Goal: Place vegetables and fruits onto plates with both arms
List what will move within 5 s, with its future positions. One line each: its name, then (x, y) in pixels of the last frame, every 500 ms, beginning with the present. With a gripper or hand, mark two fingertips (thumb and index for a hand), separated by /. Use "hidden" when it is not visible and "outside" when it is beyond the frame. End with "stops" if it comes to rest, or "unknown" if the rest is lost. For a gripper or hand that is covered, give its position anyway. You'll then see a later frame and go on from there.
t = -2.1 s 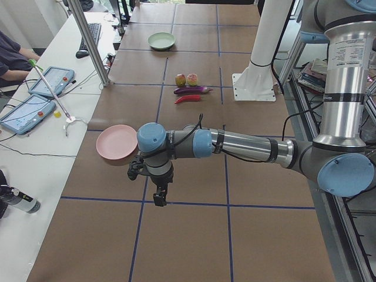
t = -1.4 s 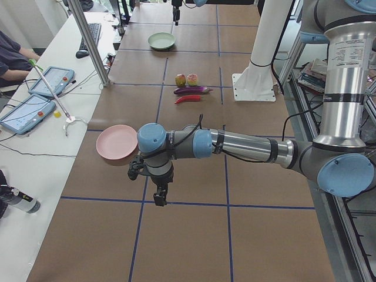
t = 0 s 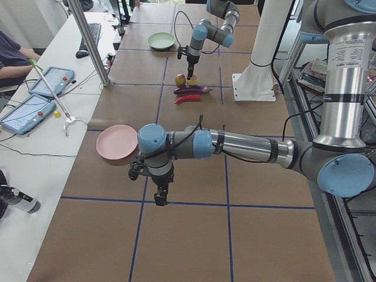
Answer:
yellow-pink peach: (192, 79) (192, 79) (192, 76) (184, 60) (175, 48) (167, 38) (166, 36) (168, 37) stops
seated person's hand: (32, 66)/(35, 66) (35, 60)/(39, 60) stops
robot's right gripper: (189, 82)/(189, 73) (192, 86)/(192, 77) (192, 85)/(192, 78) (184, 66)/(185, 60) (169, 44)/(168, 39) (164, 40)/(163, 35) (167, 40)/(166, 35) (162, 39)/(161, 34) (163, 58)/(164, 51) (171, 76)/(172, 68) (176, 82)/(177, 74)

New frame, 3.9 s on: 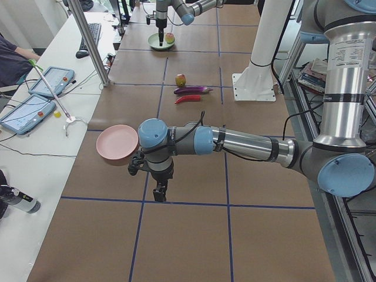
red-yellow pomegranate: (180, 80) (180, 80) (180, 80) (180, 80) (180, 80) (180, 80) (172, 65) (159, 43) (154, 40) (153, 37) (156, 36)
robot's right gripper: (162, 53)/(162, 47) (170, 74)/(171, 66) (175, 81)/(176, 73) (180, 84)/(180, 76) (181, 85)/(181, 77) (181, 85)/(181, 78) (169, 73)/(170, 67) (157, 47)/(156, 41) (160, 40)/(158, 33) (159, 38)/(157, 31) (158, 23)/(156, 17)

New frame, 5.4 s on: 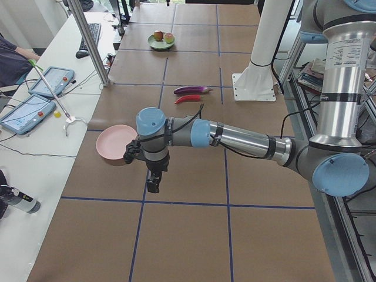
purple eggplant: (192, 90) (192, 90) (192, 90) (192, 90) (192, 90) (192, 90) (182, 89) (168, 88) (144, 110) (122, 130) (123, 131)
robot's left gripper: (153, 189)/(162, 170) (142, 164)/(153, 148) (155, 123)/(161, 110) (177, 104)/(178, 93) (184, 91)/(184, 82) (186, 93)/(185, 85) (185, 91)/(185, 87) (159, 90)/(159, 87) (124, 116)/(125, 113) (116, 131)/(117, 127) (119, 128)/(122, 117)
robot's right gripper: (172, 8)/(170, 2) (187, 6)/(186, 2) stops

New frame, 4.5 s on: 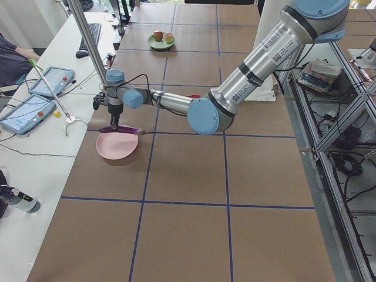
red chili pepper: (189, 99) (189, 99) (189, 99) (189, 99) (186, 98) (183, 98) (168, 105) (137, 122) (112, 137) (111, 141) (110, 145)
robot's left gripper: (116, 131)/(117, 127) (118, 128)/(121, 117) (145, 110)/(146, 98) (180, 100)/(180, 90) (198, 103)/(197, 94) (197, 100)/(197, 98) (178, 97)/(177, 94) (147, 110)/(145, 107) (124, 140)/(123, 137) (120, 144)/(120, 133) (118, 153)/(121, 138)

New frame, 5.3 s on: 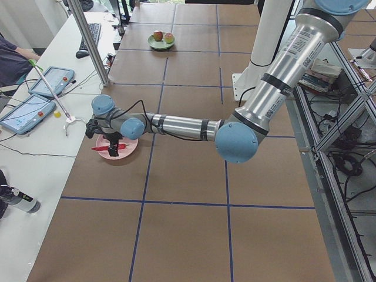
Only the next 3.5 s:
robot's left gripper: (117, 166)/(122, 148) (125, 189)/(133, 169) (151, 205)/(159, 184) (164, 213)/(170, 191) (163, 210)/(169, 189) stops

